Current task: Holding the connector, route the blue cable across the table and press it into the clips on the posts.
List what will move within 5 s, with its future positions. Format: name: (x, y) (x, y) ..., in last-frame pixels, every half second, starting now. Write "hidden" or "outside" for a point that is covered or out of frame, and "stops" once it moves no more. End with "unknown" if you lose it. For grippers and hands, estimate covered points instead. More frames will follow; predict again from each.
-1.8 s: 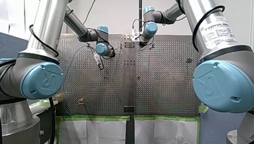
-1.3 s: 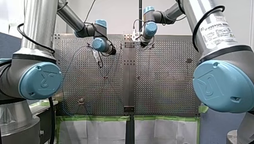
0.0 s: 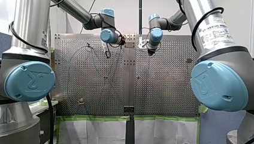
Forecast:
blue cable: (97, 66) (99, 66) (100, 66) (100, 66) (100, 66) (100, 66) (100, 67) (101, 67) (103, 67) stops
robot's left gripper: (123, 40) (125, 41) (128, 45) (128, 45) (130, 47) (130, 47) (129, 49) (130, 55) (128, 66) (127, 73) (128, 80)
robot's right gripper: (150, 53) (152, 53) (153, 54) (153, 54) (153, 54) (153, 54) (153, 54) (155, 60) (155, 66) (155, 71) (155, 73)

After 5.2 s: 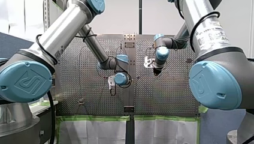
robot's left gripper: (128, 80) (129, 78) (132, 78) (132, 79) (131, 76) (130, 78) (131, 79) (133, 78) (135, 77) (140, 74) (149, 73)
robot's right gripper: (155, 73) (156, 74) (157, 77) (161, 77) (165, 76) (164, 77) (161, 76) (158, 76) (158, 76) (158, 76) (161, 76)

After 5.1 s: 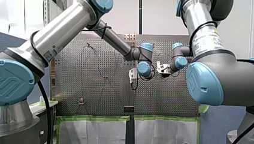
robot's left gripper: (149, 75) (149, 81) (150, 74) (152, 75) (150, 78) stops

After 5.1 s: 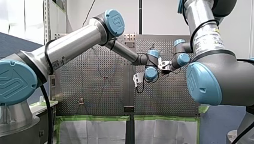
blue cable: (108, 68) (109, 67) (109, 66) (110, 65) stops
robot's left gripper: (150, 77) (149, 68) (148, 59) (149, 54) (148, 49) (146, 47) (146, 50) (147, 51) (147, 52) (151, 48) (147, 41)
robot's right gripper: (162, 72) (162, 63) (162, 54) (162, 46) (162, 43) (162, 44) (165, 44) stops

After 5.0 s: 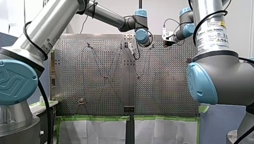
robot's left gripper: (147, 41) (146, 33) (143, 26) (139, 18) (139, 25) (140, 43) (138, 49) (135, 61) (128, 79) (120, 84) (105, 89)

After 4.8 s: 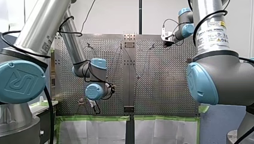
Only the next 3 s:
robot's left gripper: (112, 87) (97, 92) (93, 94) stops

